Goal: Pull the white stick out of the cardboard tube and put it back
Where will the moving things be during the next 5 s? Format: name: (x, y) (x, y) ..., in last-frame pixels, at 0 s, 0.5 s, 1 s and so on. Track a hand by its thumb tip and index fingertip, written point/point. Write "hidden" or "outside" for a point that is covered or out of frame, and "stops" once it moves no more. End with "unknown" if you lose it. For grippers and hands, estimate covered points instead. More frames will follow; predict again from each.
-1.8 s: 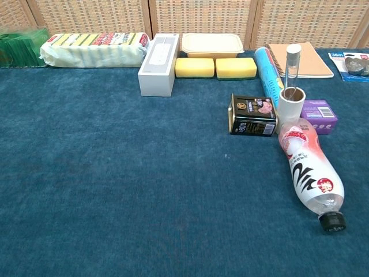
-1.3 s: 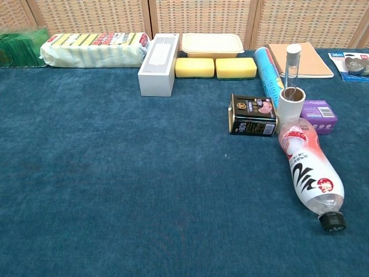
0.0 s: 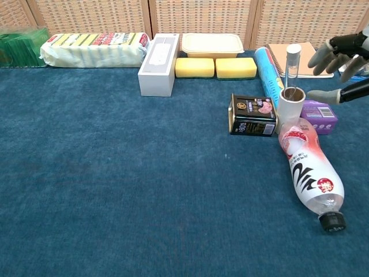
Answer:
clear stick with white cap: (290, 85) (290, 85) (290, 85) (290, 85) (290, 85) (290, 85) (292, 86) (297, 88) (299, 90) (296, 89) (284, 85)
five-fingered robot hand: (307, 94)/(309, 66) (291, 93)/(297, 63) (280, 92)/(286, 68) (276, 90)/(280, 69) (278, 89)/(282, 70) (285, 93)/(285, 72) (287, 91)/(289, 73) (286, 91)/(291, 76) (285, 91)/(293, 77) (279, 89)/(290, 75) (264, 83)/(278, 67)

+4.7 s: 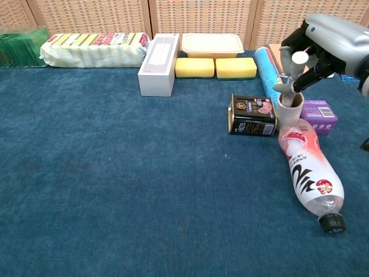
clear stick with white cap: (291, 88) (278, 82) (271, 66) (271, 46) (276, 31) (297, 13) (343, 30) (368, 42) hidden (368, 73) (368, 63)
five-fingered robot hand: (274, 87)/(288, 74) (256, 80)/(269, 61) (248, 65)/(262, 44) (248, 42)/(265, 23) (254, 25)/(270, 7) outside outside outside outside outside outside

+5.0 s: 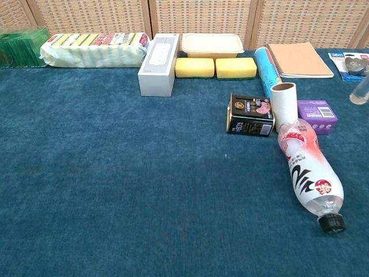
clear stick with white cap: (368, 65) (368, 46) (342, 25) (304, 22) (281, 22) (268, 20) (274, 19) (279, 27) (287, 33) (296, 36) (298, 41)
five-fingered robot hand: outside outside outside outside outside outside outside (261, 1)/(276, 0) (266, 4)/(281, 0) (275, 8)/(291, 1) (278, 17)/(295, 6)

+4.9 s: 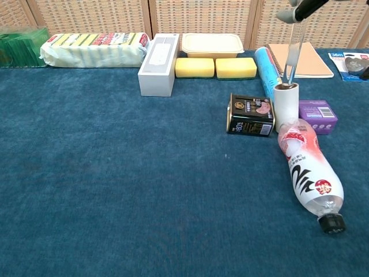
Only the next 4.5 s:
clear stick with white cap: (297, 39) (304, 48) (310, 55) (312, 64) (305, 73) (299, 77) (291, 79) (284, 81) (283, 84) (284, 88)
white cardboard tube: (287, 107) (290, 108) (293, 109) (294, 111) (292, 112) (289, 112) stops
five-fingered robot hand: (277, 15)/(294, 4) (285, 27)/(301, 16) (292, 37)/(309, 27) (293, 50)/(310, 41) (287, 61)/(302, 52) (281, 67)/(295, 58) (278, 72)/(288, 55) (279, 73)/(281, 43) (289, 45)/(285, 10) (336, 25)/(346, 0)

